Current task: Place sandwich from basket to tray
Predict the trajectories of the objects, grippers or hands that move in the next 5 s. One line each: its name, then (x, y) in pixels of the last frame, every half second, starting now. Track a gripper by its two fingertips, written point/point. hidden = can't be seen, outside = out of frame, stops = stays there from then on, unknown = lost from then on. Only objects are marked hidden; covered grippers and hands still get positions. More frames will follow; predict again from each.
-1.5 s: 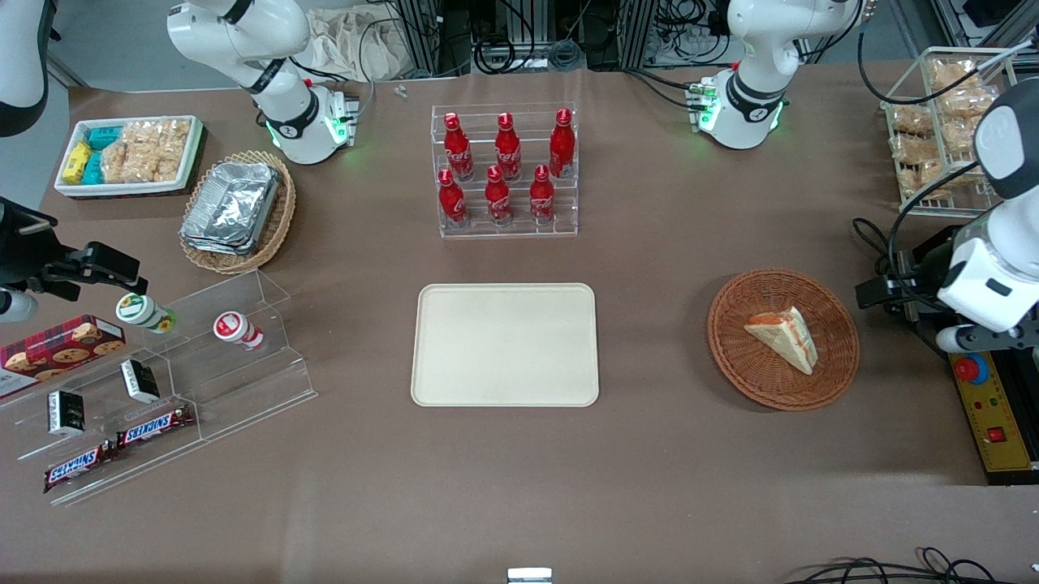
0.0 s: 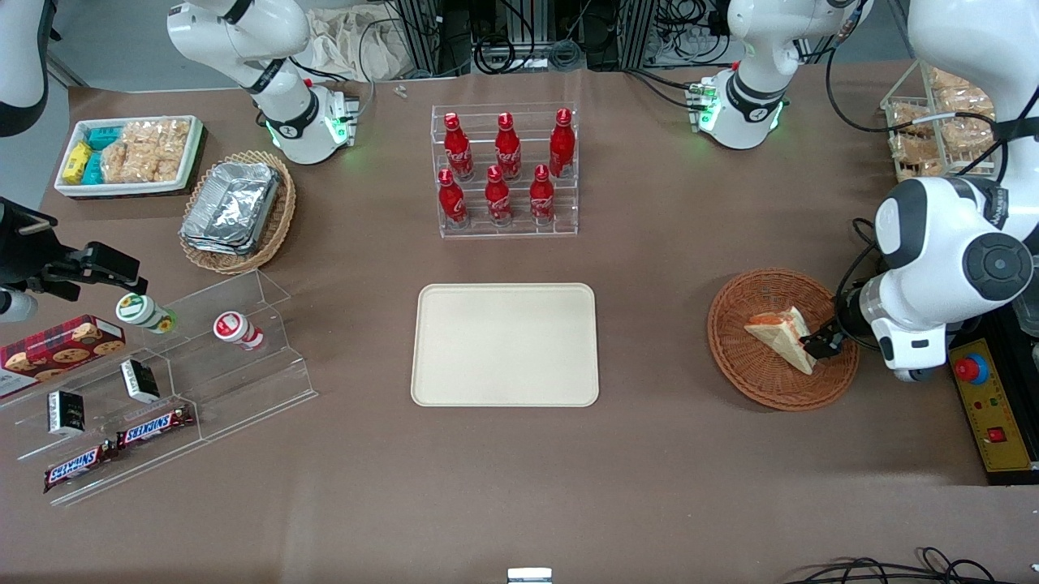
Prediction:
triangular sandwich: (786, 337) (786, 337) (786, 337) (786, 337) (786, 337) (788, 338) (812, 341) (818, 343) (720, 350) (621, 357) hidden
gripper: (816, 348)/(843, 310) (802, 346)/(827, 310) (795, 345)/(820, 309) (787, 343)/(811, 308) (785, 342)/(808, 308) (788, 338)/(800, 321) (810, 335)/(816, 328) (860, 332)/(867, 327) (734, 328)/(744, 327) (616, 344)/(625, 344) (580, 344)/(587, 344)

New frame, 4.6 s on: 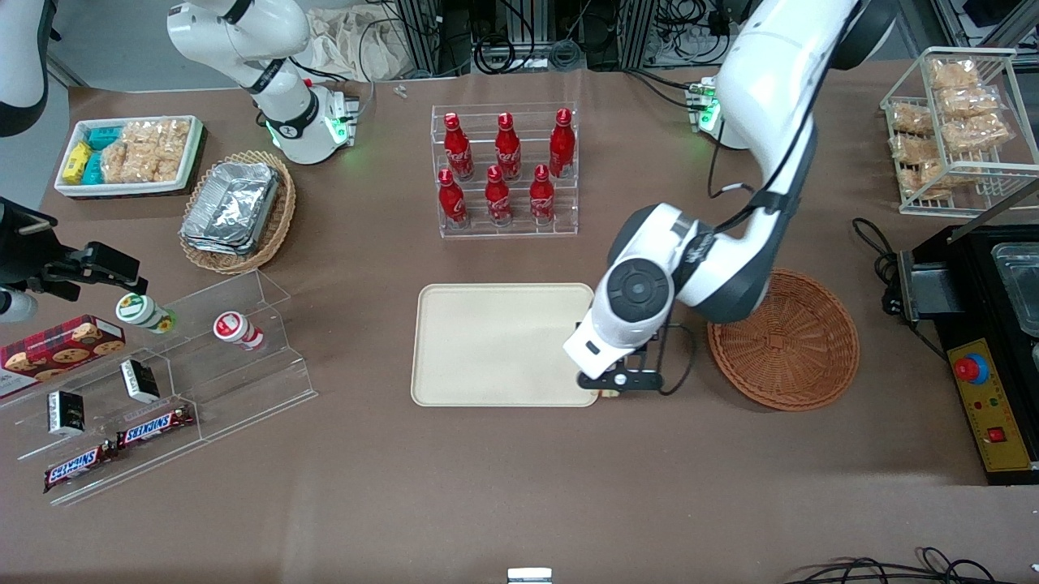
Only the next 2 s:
triangular sandwich: (607, 359) hidden hidden hidden (563, 355)
gripper: (609, 344)/(617, 344) (576, 345)/(584, 345) (560, 347)/(577, 347) (565, 357)/(613, 350) (692, 346)/(744, 326)

